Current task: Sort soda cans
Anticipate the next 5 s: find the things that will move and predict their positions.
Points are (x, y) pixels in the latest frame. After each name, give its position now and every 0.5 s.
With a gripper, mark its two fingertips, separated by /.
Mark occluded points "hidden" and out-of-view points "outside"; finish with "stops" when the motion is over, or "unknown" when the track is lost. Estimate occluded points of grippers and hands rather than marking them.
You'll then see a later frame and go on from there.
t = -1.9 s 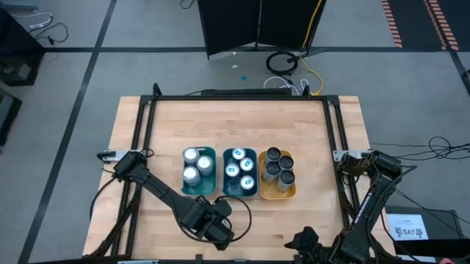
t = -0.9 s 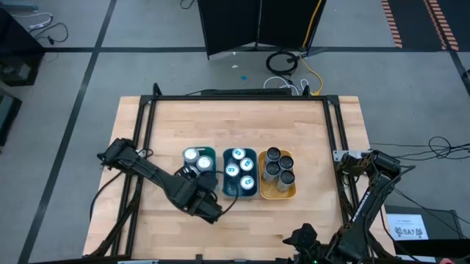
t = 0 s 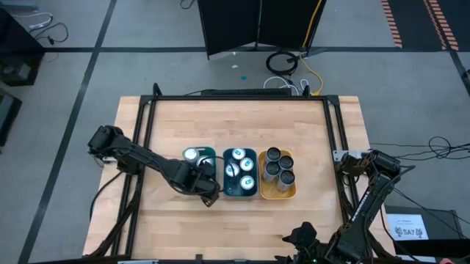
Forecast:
robot's left gripper: (200, 179)/(210, 191) (200, 178)/(211, 190) (200, 175)/(214, 189) (198, 175)/(210, 189) (193, 188)/(195, 208) (203, 196)/(202, 220) (208, 195)/(207, 218) (210, 175)/(209, 197) (212, 170)/(212, 191) stops
robot's right gripper: (275, 256)/(282, 240) (275, 256)/(282, 240) (275, 257)/(282, 240) (275, 257)/(282, 241) (282, 262)/(288, 245) (279, 255)/(282, 234) (254, 227)/(253, 208) (270, 203)/(265, 185) (281, 176)/(278, 160) (290, 161)/(289, 145) (291, 167)/(289, 153)

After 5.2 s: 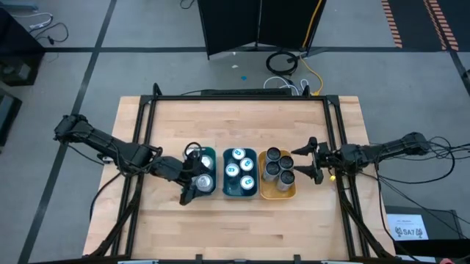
robot's left gripper: (213, 173)/(211, 194) (213, 174)/(211, 195) (215, 174)/(212, 195) (216, 169)/(215, 190) (214, 156)/(211, 177) (195, 150)/(193, 169) (186, 142)/(186, 160) (185, 145)/(184, 164) stops
robot's right gripper: (293, 167)/(291, 153) (295, 172)/(292, 157) (296, 176)/(292, 160) stops

